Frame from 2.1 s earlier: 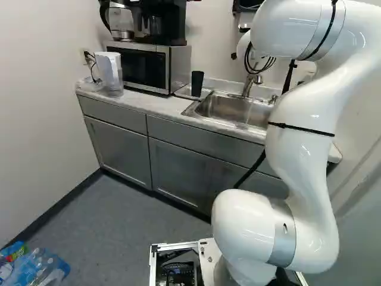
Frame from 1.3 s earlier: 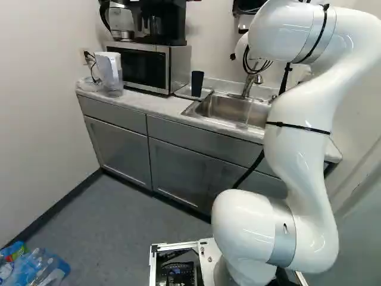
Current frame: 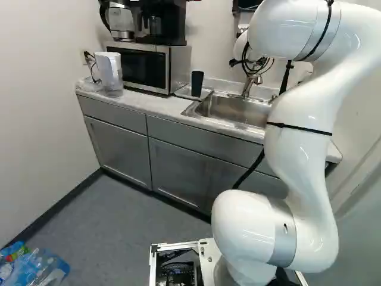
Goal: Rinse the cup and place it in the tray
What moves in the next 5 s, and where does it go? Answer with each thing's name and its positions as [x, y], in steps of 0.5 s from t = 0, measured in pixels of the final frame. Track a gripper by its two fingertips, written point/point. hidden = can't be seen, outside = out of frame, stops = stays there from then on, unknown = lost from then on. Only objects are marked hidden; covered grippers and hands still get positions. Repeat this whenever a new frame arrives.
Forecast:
robot gripper: [233, 65]/[258, 69] [232, 65]/[258, 69] [232, 63]/[258, 66] [232, 58]/[259, 62] [229, 58]/[258, 62] [225, 61]/[256, 64] [223, 64]/[255, 68] [222, 69]/[255, 73] [223, 74]/[256, 78] [225, 80]/[258, 83] [229, 88]/[262, 89]

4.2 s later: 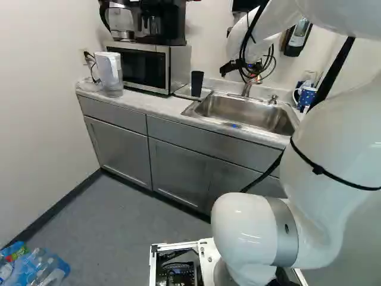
robot gripper: [224, 76]/[257, 80] [226, 83]/[260, 86] [231, 91]/[263, 90] [233, 95]/[265, 93] [234, 95]/[266, 92] [233, 89]/[265, 86] [233, 75]/[264, 74] [232, 57]/[263, 59] [234, 48]/[264, 52] [234, 49]/[263, 54] [231, 54]/[259, 58]

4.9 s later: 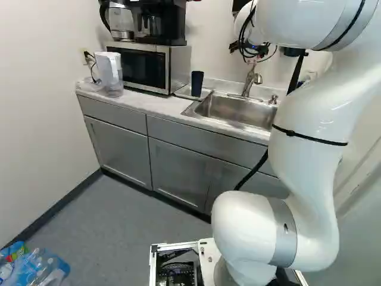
robot gripper: [232, 54]/[259, 58] [231, 54]/[257, 58] [231, 54]/[257, 59] [231, 56]/[256, 61] [231, 57]/[256, 62] [231, 59]/[256, 63] [231, 60]/[256, 64] [231, 60]/[256, 64] [228, 57]/[254, 61] [223, 58]/[250, 62] [221, 62]/[250, 66]

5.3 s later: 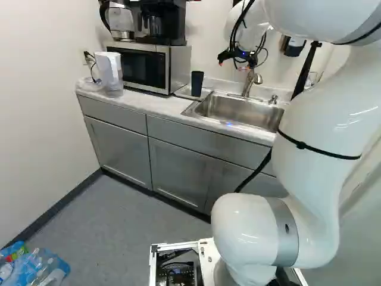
robot gripper: [221, 66]/[251, 69] [224, 73]/[257, 75] [227, 77]/[260, 80] [229, 79]/[261, 82] stops

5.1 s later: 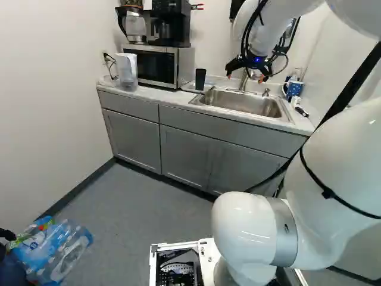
robot gripper: [229, 79]/[261, 82] [229, 79]/[261, 82] [229, 79]/[261, 82] [229, 80]/[260, 82] [228, 80]/[260, 83] [227, 81]/[258, 85] [222, 86]/[254, 90] [215, 93]/[246, 98] [208, 101]/[239, 107] [202, 112]/[234, 118] [198, 120]/[231, 127]

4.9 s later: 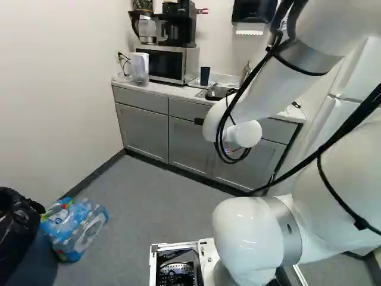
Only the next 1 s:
robot gripper: [198, 119]/[231, 126] [197, 124]/[230, 131] [196, 128]/[229, 136]

